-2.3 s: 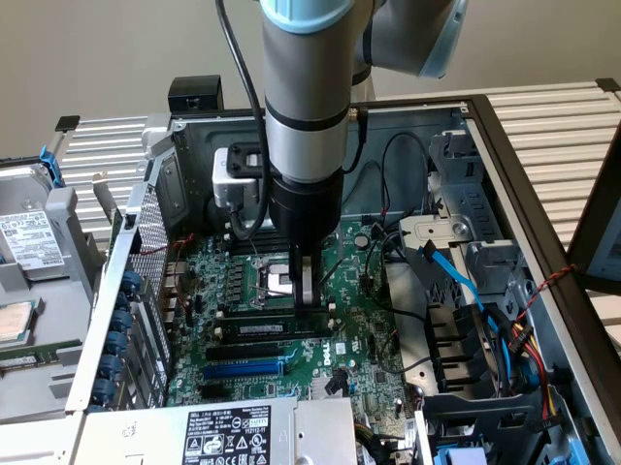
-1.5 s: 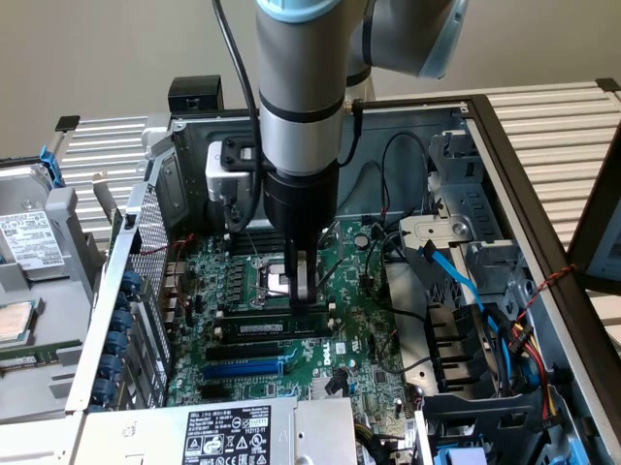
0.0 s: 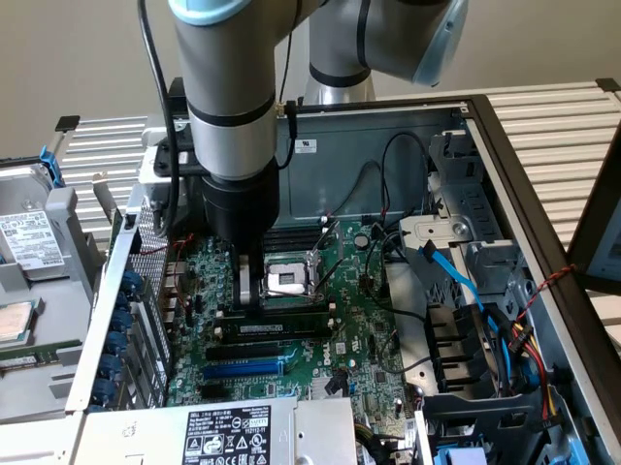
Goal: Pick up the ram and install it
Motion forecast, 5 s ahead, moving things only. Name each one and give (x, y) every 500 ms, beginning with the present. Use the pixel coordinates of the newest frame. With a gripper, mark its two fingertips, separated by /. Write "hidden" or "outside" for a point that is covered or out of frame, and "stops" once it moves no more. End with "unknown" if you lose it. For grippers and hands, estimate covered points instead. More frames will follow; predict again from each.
black robot gripper: (252, 315)/(252, 310) (252, 317)/(252, 312) (252, 318)/(252, 314) (252, 320)/(252, 315) (253, 316)/(253, 312) (254, 311)/(254, 306) (262, 302)/(262, 297) (273, 301)/(273, 296) stops

